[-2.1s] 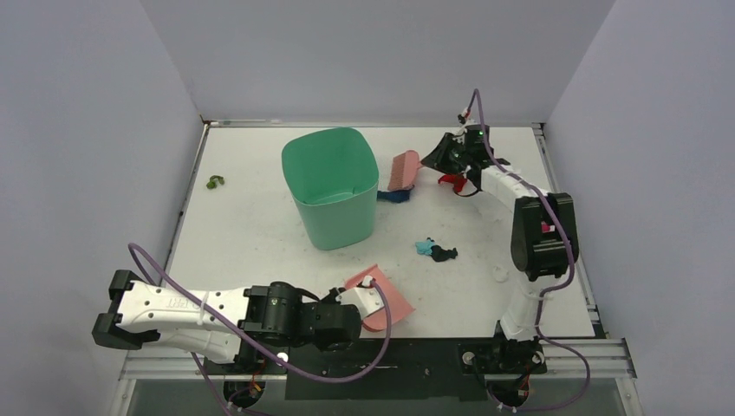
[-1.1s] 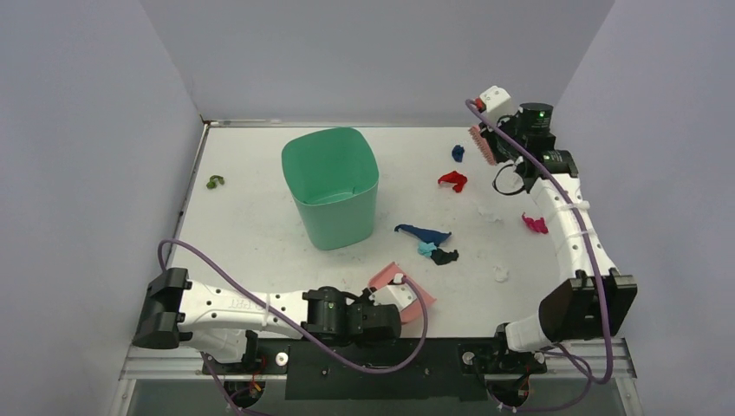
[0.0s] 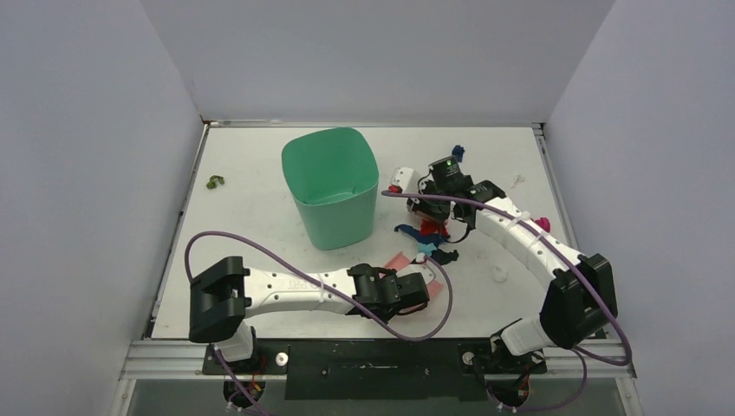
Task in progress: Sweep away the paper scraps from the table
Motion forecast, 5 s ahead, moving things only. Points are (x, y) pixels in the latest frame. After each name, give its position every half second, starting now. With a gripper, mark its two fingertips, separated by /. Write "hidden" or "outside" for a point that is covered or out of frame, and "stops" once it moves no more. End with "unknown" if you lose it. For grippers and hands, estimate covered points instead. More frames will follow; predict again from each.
pink hand brush: (430, 215) (424, 238) (439, 222) (462, 218) (460, 237) (455, 235) (465, 225) (487, 214) (497, 216) (491, 228) (487, 235)
pink dustpan: (410, 279) (419, 274) (419, 271) (420, 270) (424, 271) (427, 270) (430, 268) (434, 253) (436, 226) (414, 184) (346, 129)
long dark blue paper scrap: (420, 234) (406, 252) (406, 248) (407, 247) (410, 248) (410, 248) (410, 247) (412, 234) (410, 207) (383, 173) (316, 141)
red paper scrap: (434, 228) hidden (431, 248) (431, 248) (427, 250) (425, 251) (426, 251) (430, 238) (429, 210) (399, 171) (323, 128)
light blue paper scrap: (426, 248) hidden hidden hidden hidden hidden (432, 284) (435, 271) (436, 245) (410, 201) (340, 137)
black paper scrap: (444, 256) (446, 264) (450, 260) (451, 259) (449, 262) (447, 263) (446, 260) (450, 245) (452, 216) (422, 171) (336, 112)
robot's left gripper: (377, 302)/(384, 310) (387, 293)/(394, 301) (390, 292)/(396, 299) (389, 290)/(396, 298) (391, 290)/(397, 298) (394, 290)/(400, 299) (392, 289)/(398, 297) (396, 279)/(402, 287) (396, 257)/(404, 266) (375, 226)/(385, 233) (327, 179)/(336, 178)
robot's right gripper: (427, 210)/(429, 206) (428, 232)/(430, 228) (444, 218)/(447, 215) (469, 209)/(472, 206) (465, 227)/(469, 225) (451, 234)/(454, 232) (469, 219)/(472, 217) (499, 205)/(504, 203) (507, 207)/(511, 205) (499, 218)/(503, 216) (496, 224)/(500, 222)

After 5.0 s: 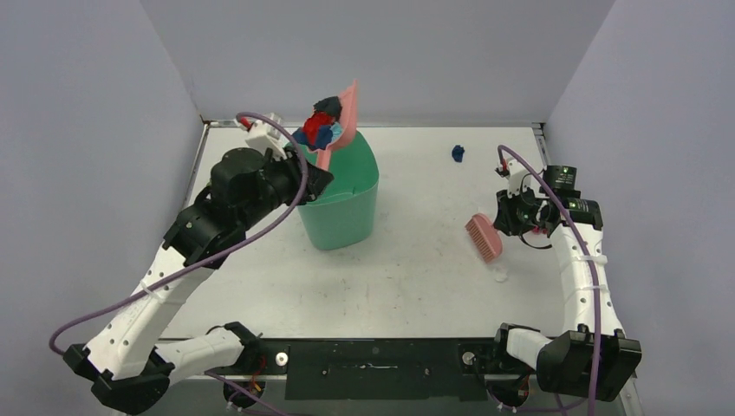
pink hand brush: (487, 236) (488, 235) (498, 194) (482, 147) hidden hidden hidden hidden (518, 177) (473, 194) (438, 224)
pink dustpan: (340, 124) (340, 135) (342, 121) (370, 171) (394, 254) (387, 285) (389, 289) (392, 283) (400, 277) (424, 272) (431, 264)
long dark blue paper scrap: (310, 138) (325, 198) hidden hidden hidden hidden hidden hidden hidden hidden hidden
red paper scrap: (317, 124) hidden (319, 199) hidden (319, 199) stops
light blue paper scrap: (334, 132) hidden (341, 197) hidden (341, 197) stops
small dark blue paper scrap: (458, 153) (458, 153) (458, 153) (458, 153) (458, 153) hidden hidden hidden (446, 219) (446, 219) hidden
long white paper scrap: (489, 215) (489, 215) (489, 215) (489, 215) (489, 215) (489, 215) (489, 215) (489, 215) (487, 215) (474, 215) (449, 249)
thin white paper scrap: hidden hidden hidden (518, 180) hidden hidden hidden hidden (510, 189) (481, 215) (453, 261)
robot's left gripper: (324, 177)/(333, 175) (334, 183)/(337, 177) (330, 174)/(334, 170) (345, 206)/(353, 208) (347, 288)/(353, 297) (342, 308)/(348, 318) (341, 308)/(347, 318) (350, 304)/(355, 314) (363, 290)/(368, 299) (386, 284)/(390, 293) (394, 276)/(399, 285)
robot's right gripper: (496, 224)/(500, 223) (496, 228)/(500, 226) (506, 196)/(510, 193) (485, 140)/(488, 137) (450, 131)/(452, 127) (453, 158)/(453, 155) (480, 190)/(482, 185) (531, 161)/(535, 159) (504, 165)/(508, 163) (470, 190)/(473, 187) (446, 219)/(448, 216)

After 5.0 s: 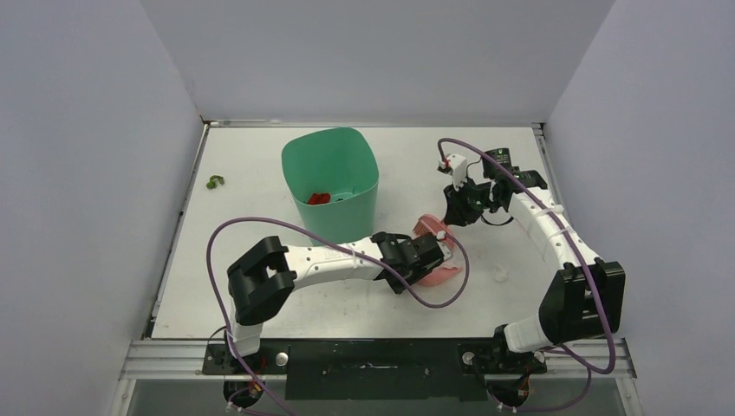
pink hand brush: (435, 226) (446, 227) (492, 226) (537, 226) (540, 238) (509, 258) (506, 255) (519, 235) (534, 223) (533, 214) (531, 211)
pink dustpan: (432, 263) (432, 263) (443, 274) (454, 284) (466, 288) (475, 285) (473, 276) (467, 259) (462, 245) (447, 200) (386, 146)
magenta paper scrap: hidden (535, 224) (535, 224) (535, 224) (516, 234) (478, 252) (471, 249) (481, 238) (488, 232) stops
long white paper scrap: (447, 252) (448, 255) hidden hidden hidden hidden hidden hidden hidden (428, 187) (370, 155)
round white paper scrap: (501, 274) (501, 274) (501, 274) (501, 274) (499, 275) (494, 280) (487, 280) (481, 269) (477, 257) (460, 207) (383, 145)
thin white paper scrap: (450, 265) (449, 271) (457, 283) (465, 296) (475, 300) (485, 297) (487, 294) hidden hidden (434, 187) (379, 159)
robot's left gripper: (393, 276)/(399, 284) (395, 278)/(400, 286) (401, 288)/(406, 297) (413, 294)/(417, 304) (424, 296)/(427, 305) (429, 293)/(433, 302) (429, 289)/(432, 298) (427, 277)/(431, 286) (419, 270)/(424, 279) (413, 244)/(420, 252) (350, 182)/(359, 184)
robot's right gripper: (446, 221)/(448, 219) (459, 216)/(461, 213) (527, 193)/(531, 190) (560, 202)/(564, 200) (539, 228)/(543, 225) (510, 259)/(512, 256) (512, 241)/(515, 238) (526, 228)/(529, 225) (542, 218)/(547, 215) (545, 203)/(550, 201) (537, 207)/(541, 205)

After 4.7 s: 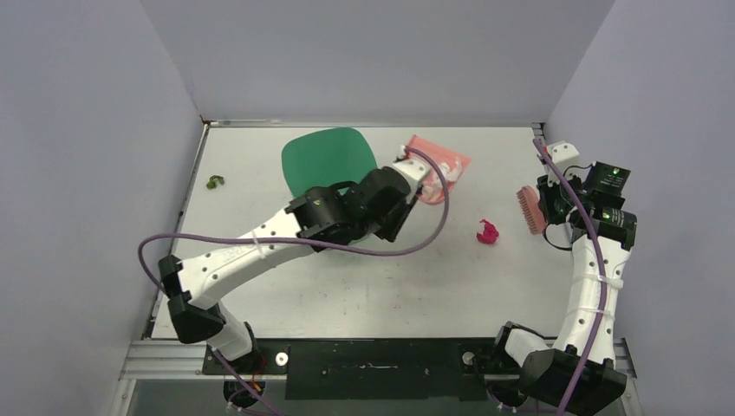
pink hand brush: (533, 209) (528, 213) (527, 215) (526, 216) (522, 221) (523, 226) (499, 232) (485, 237) (500, 236) (517, 233) (512, 237)
pink dustpan: (432, 170) (344, 123) (334, 131) (348, 132) (419, 176) (426, 259) (436, 271) (443, 270) (446, 254) (448, 230) (426, 186)
magenta paper scrap: (488, 232) (488, 232) (488, 232) (488, 232) (488, 232) (488, 232) hidden hidden hidden (459, 241) (423, 205)
long white paper scrap: (428, 187) (316, 126) hidden hidden hidden hidden hidden hidden hidden hidden hidden
round white paper scrap: (443, 172) (327, 120) hidden hidden hidden hidden hidden hidden hidden hidden hidden
thin white paper scrap: (434, 187) (328, 133) hidden hidden hidden hidden hidden hidden hidden hidden hidden
robot's left gripper: (391, 217)/(401, 223) (342, 182)/(349, 180) (341, 181)/(342, 175) (339, 180)/(341, 175) (400, 238)/(408, 244) (382, 284)/(387, 293) (390, 286)/(393, 296) (401, 281)/(404, 290) (405, 275)/(410, 283) (407, 258)/(413, 267) (381, 219)/(390, 226)
robot's right gripper: (541, 204)/(546, 202) (536, 207)/(541, 205) (535, 209)/(540, 208) (535, 209)/(539, 208) (529, 215)/(533, 214) (531, 215)/(536, 214) (502, 218)/(505, 216) (482, 235)/(484, 233) (516, 214)/(519, 212) (540, 212)/(544, 211) (528, 223)/(532, 223)

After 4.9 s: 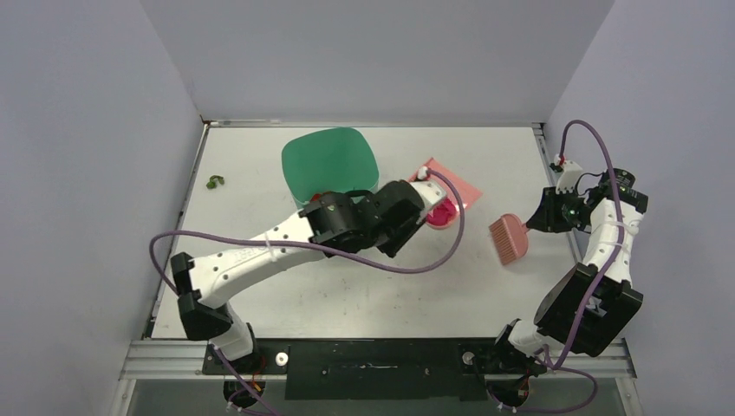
pink hand brush: (512, 237) (511, 236) (510, 236) (511, 232) (514, 225) (500, 229) (479, 238) (451, 256) (425, 273) (422, 278) (411, 272)
pink dustpan: (442, 195) (377, 160) (340, 133) (379, 151) (424, 231) (409, 279) stops
magenta paper scrap: (442, 213) (367, 184) (322, 167) hidden hidden hidden hidden hidden hidden hidden hidden
robot's left gripper: (393, 232)/(400, 240) (329, 188)/(337, 187) (339, 187)/(341, 182) (369, 183)/(375, 184) (386, 265)/(392, 273) (361, 295)/(367, 303) (367, 294)/(375, 307) (379, 255)/(392, 279) (406, 254)/(416, 278) (414, 271)/(415, 275) (393, 270)/(395, 274)
robot's right gripper: (528, 224)/(532, 224) (526, 223)/(530, 223) (526, 224)/(529, 223) (526, 222)/(529, 222) (531, 215)/(534, 214) (520, 218)/(524, 217) (495, 227)/(498, 224) (459, 249)/(460, 245) (439, 257)/(438, 252) (439, 261)/(438, 256) (436, 274)/(435, 243)

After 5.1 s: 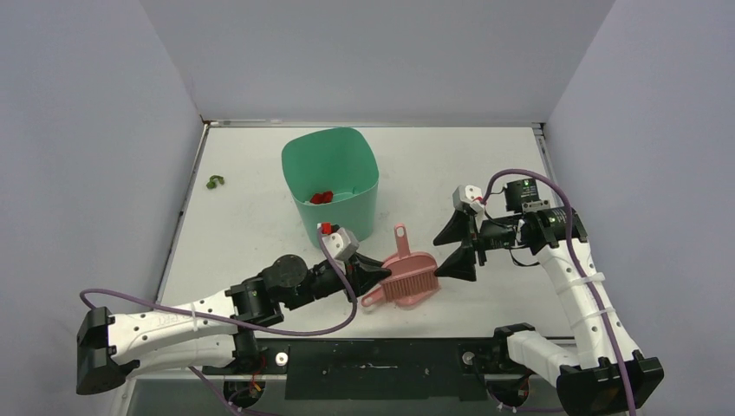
pink hand brush: (408, 270) (412, 261) (409, 263) (409, 265) (398, 260) (354, 235) (300, 205) hidden (219, 201) (215, 193) hidden
robot's left gripper: (390, 267)/(392, 271) (394, 259)/(396, 263) (374, 238)/(389, 261) (391, 229)/(398, 248) (403, 243)/(404, 246) (356, 226)/(359, 230) (241, 176)/(247, 178) (203, 159)/(208, 159) (215, 171)/(219, 171) (207, 147)/(211, 146) (214, 138)/(217, 138)
robot's right gripper: (434, 271)/(433, 243) (430, 260)/(430, 256) (429, 267)/(428, 262) (427, 269)/(427, 265) (427, 268)/(426, 263) (423, 265)/(427, 241) (422, 258)/(429, 234) (423, 260)/(429, 235) stops

